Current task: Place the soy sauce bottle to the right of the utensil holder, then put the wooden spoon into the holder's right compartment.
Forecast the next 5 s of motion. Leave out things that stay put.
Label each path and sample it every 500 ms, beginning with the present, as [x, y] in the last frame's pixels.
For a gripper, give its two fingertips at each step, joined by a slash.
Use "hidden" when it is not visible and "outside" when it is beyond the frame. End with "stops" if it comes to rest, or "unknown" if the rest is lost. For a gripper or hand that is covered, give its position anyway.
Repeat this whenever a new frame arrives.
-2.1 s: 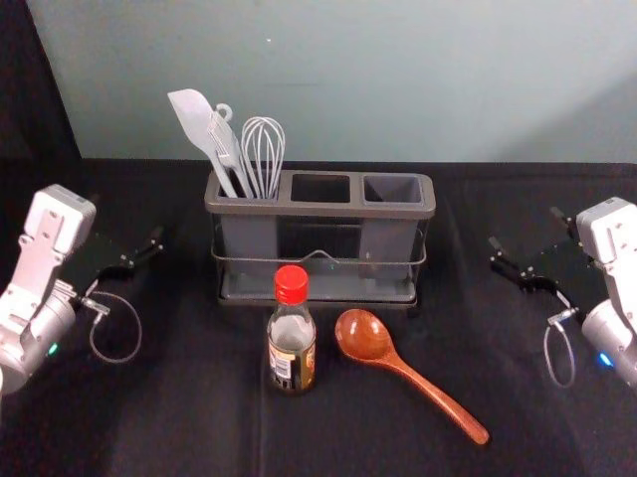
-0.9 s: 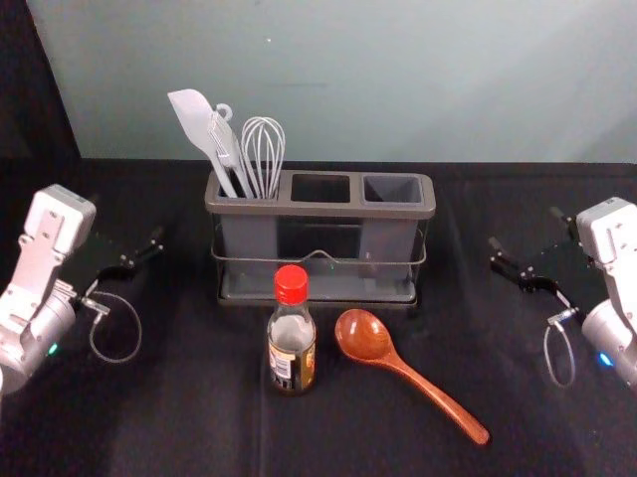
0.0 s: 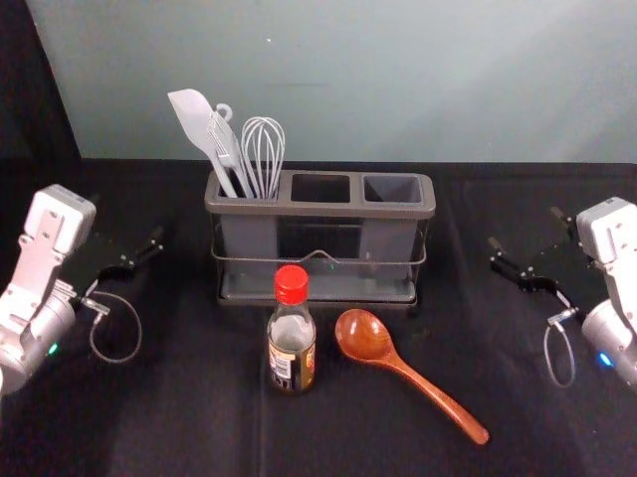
robot's right gripper: [498, 243]/[555, 214] [498, 243]/[555, 214] [498, 243]/[555, 214] [498, 243]/[555, 214] [504, 248]/[563, 219] [478, 296]/[531, 260] [420, 343]/[466, 295] [340, 336]/[387, 284] [286, 315]/[339, 267] [253, 307]/[309, 259] [261, 296]/[298, 266]

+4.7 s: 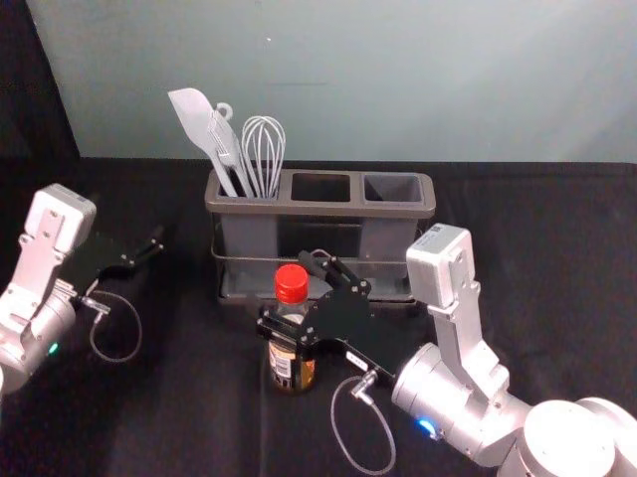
soy sauce bottle with red cap: [292, 334] [294, 334] [314, 325] [370, 305] [422, 279] [460, 256] [449, 244] stops
robot's right gripper: [253, 302]/[304, 260] [271, 291]/[295, 271] [300, 282]/[322, 264] [363, 260]/[385, 243] [449, 231]/[471, 218] [459, 211]/[480, 199] [447, 198]/[468, 187] [444, 195]/[466, 185] [450, 189]/[498, 168] [460, 217]/[517, 188] [417, 308]/[468, 267]

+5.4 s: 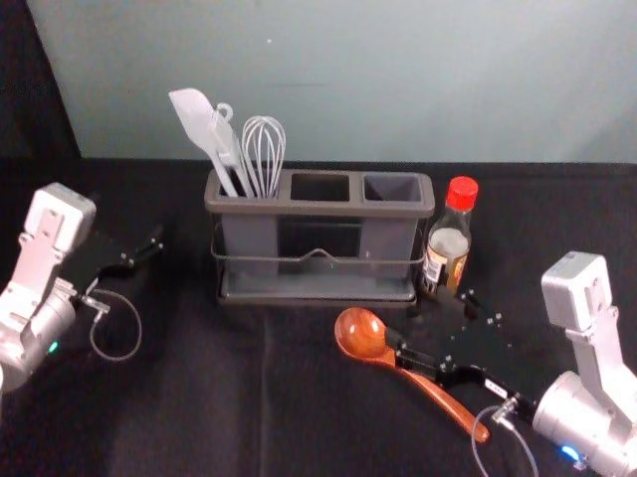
robot's right gripper: [392, 338]/[443, 296] [394, 336]/[445, 294] [395, 336]/[445, 293] [401, 343]/[452, 297] [368, 350]/[414, 301] [347, 360]/[391, 312] [338, 359]/[382, 314] [344, 354]/[389, 312] [337, 361]/[381, 320] stops

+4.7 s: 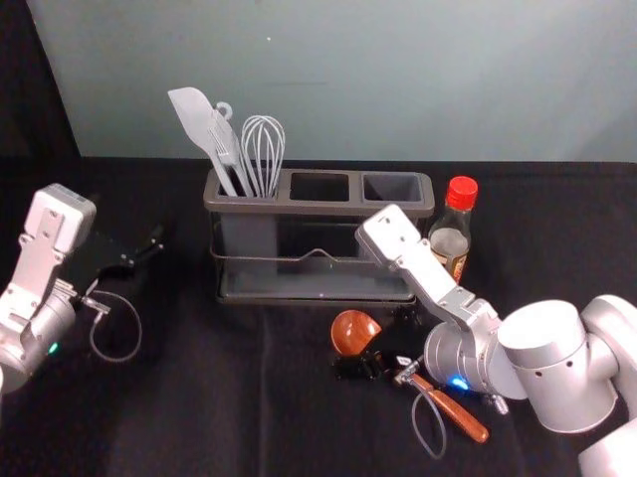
wooden spoon: [400, 370] [400, 370] [400, 370] [418, 332] [435, 295] [469, 256] [483, 239] [472, 224] [424, 162] [392, 92] [374, 56]
robot's right gripper: [338, 361]/[383, 320] [336, 359]/[381, 319] [339, 355]/[377, 322] [339, 334]/[378, 299] [377, 265]/[423, 231] [443, 194]/[496, 165] [444, 197]/[497, 169] [438, 190]/[489, 160] [389, 121]/[435, 92] [358, 33]/[398, 10] [339, 9]/outside

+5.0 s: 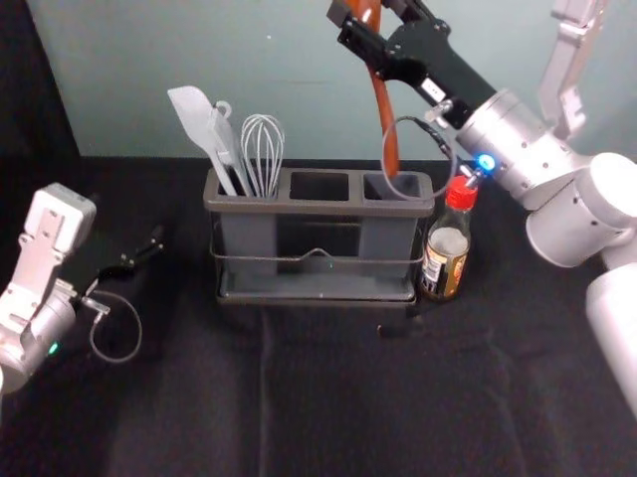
wooden spoon: [374, 56] [371, 96] [375, 136] [377, 156] [377, 169] [377, 182] [376, 195] stops
robot's right gripper: [339, 9]/outside [340, 42]/[383, 26] [346, 84]/[386, 68] [349, 104]/[388, 90] [349, 104]/[395, 88] [363, 76]/[411, 60] [405, 39]/[459, 24] [499, 37]/[569, 23] [522, 127]/[591, 111] [521, 204]/[588, 190] [519, 204]/[587, 189]

